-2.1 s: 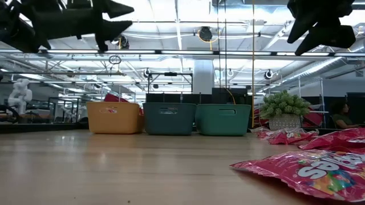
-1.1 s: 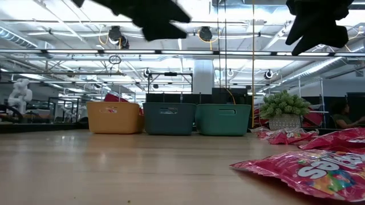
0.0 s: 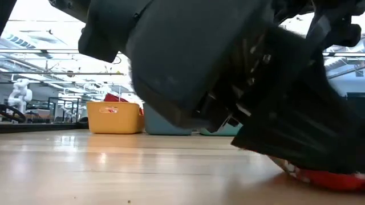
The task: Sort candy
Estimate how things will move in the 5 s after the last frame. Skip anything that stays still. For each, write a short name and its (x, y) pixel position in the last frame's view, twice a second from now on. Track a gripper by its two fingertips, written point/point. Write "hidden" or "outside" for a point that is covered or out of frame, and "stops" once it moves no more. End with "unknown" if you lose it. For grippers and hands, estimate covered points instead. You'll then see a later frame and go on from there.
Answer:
red Skittles bag: (324, 169) (222, 106) (175, 89) (136, 76) (127, 79) (124, 81) (122, 82) (113, 109) hidden hidden hidden
robot's left gripper: outside (242, 107)/(243, 109) (170, 63)/(170, 63) (147, 75)/(147, 75) (136, 80)/(137, 79) (133, 82)/(134, 82) (131, 82)/(133, 82) (125, 86)/(131, 87) (130, 86)/(135, 85) (161, 46)/(160, 42) (233, 9)/(236, 1)
robot's right gripper: (307, 44)/(310, 55) (306, 43)/(310, 54) (298, 47)/(304, 57) (284, 57)/(293, 67) (283, 66)/(295, 76) (282, 65)/(295, 75) (280, 62)/(292, 73) (280, 62)/(292, 73) (280, 62)/(292, 73) (302, 59)/(308, 71) outside/(363, 67)

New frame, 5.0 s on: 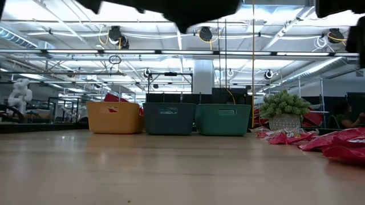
red Skittles bag: (334, 140) (332, 141) (323, 142) (311, 142) (311, 142) (310, 143) (294, 117) (268, 73) (161, 75) hidden hidden
robot's left gripper: (233, 9)/(236, 1) (333, 67)/(348, 64) (329, 145)/(337, 146) (331, 63)/(332, 63) (314, 71)/(329, 64) (305, 136)/(327, 144) (308, 147)/(310, 147) (268, 67)/(268, 67) (160, 72)/(160, 72) (114, 85)/(121, 86) (114, 84)/(122, 84)
robot's right gripper: outside/(363, 67) outside outside outside outside outside outside outside (355, 22)/(359, 44) (292, 42)/(303, 57) (275, 49)/(287, 62)

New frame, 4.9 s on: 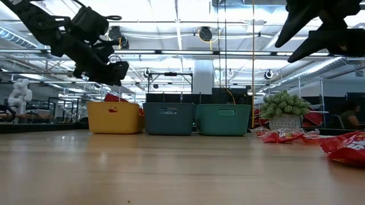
yellow candy packet: hidden hidden hidden hidden hidden hidden hidden hidden (311, 43) (237, 50) (206, 70)
red Skittles bag: (352, 154) (352, 154) (352, 154) (352, 154) (352, 154) (347, 155) (342, 156) (346, 155) stops
robot's left gripper: (114, 84)/(122, 84) (140, 81)/(141, 83) (142, 79)/(142, 80) (142, 79)/(142, 81) (141, 82)/(141, 83) (138, 87)/(138, 87) (141, 83)/(141, 83) stops
robot's right gripper: (277, 48)/(288, 61) (275, 49)/(285, 62) (275, 50)/(285, 62) (293, 68)/(307, 78) (357, 72)/outside outside outside outside outside (241, 50)/(241, 50) (213, 69)/(213, 69)

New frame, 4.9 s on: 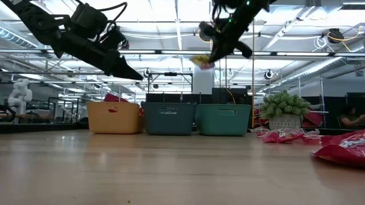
yellow candy packet: (202, 61) (218, 108) hidden hidden hidden hidden hidden hidden hidden hidden hidden
red Skittles bag: (349, 141) (349, 141) (349, 141) (349, 141) (349, 141) (349, 141) (349, 141) (349, 141) (347, 142) (331, 140) (331, 141)
robot's left gripper: (142, 79)/(143, 78) (139, 82)/(141, 83) (139, 83)/(141, 83) (139, 84)/(140, 84) (149, 66)/(147, 65) (172, 46)/(170, 42) (277, 30)/(285, 21) outside (354, 155)/(360, 157) (355, 113)/(355, 113) (354, 108)/(364, 108)
robot's right gripper: (209, 61)/(210, 61) (220, 89)/(226, 90) (232, 74)/(244, 78) (271, 77)/(286, 78) (326, 61)/(353, 64) outside outside outside outside outside outside

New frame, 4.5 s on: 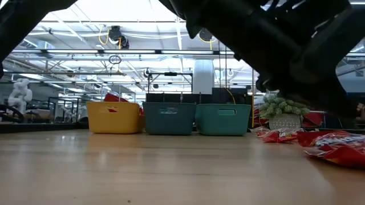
red Skittles bag: (331, 140) (331, 141) (331, 141) (332, 142) (349, 114) (243, 25) hidden hidden hidden hidden hidden
robot's left gripper: (355, 113)/(355, 113) (354, 108)/(364, 108) (337, 107)/outside (325, 147)/(358, 158) (353, 102)/(357, 102) (239, 22)/(240, 22) (145, 68)/(145, 68) (119, 82)/(121, 83) (118, 81)/(123, 81) (128, 77)/(130, 75) (131, 74)/(132, 72)
robot's right gripper: outside outside outside outside outside outside (335, 50)/(356, 65) (304, 59)/(325, 71) (303, 56)/(322, 70) (351, 83)/outside (352, 126)/outside

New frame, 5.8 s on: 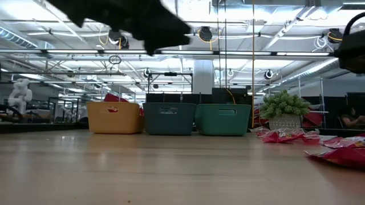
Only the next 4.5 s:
red Skittles bag: (341, 157) (341, 157) (343, 157) (320, 137) (214, 76) (146, 85) (111, 111) stops
robot's left gripper: (187, 40)/(186, 30) (337, 53)/(359, 41) outside (358, 154)/outside (224, 71)/(226, 71) (142, 76)/(143, 76) (126, 90)/(132, 90) (126, 90)/(132, 90) (134, 86)/(139, 85) (145, 73)/(148, 70)
robot's right gripper: outside outside outside outside outside outside outside outside outside (329, 90)/(351, 106)

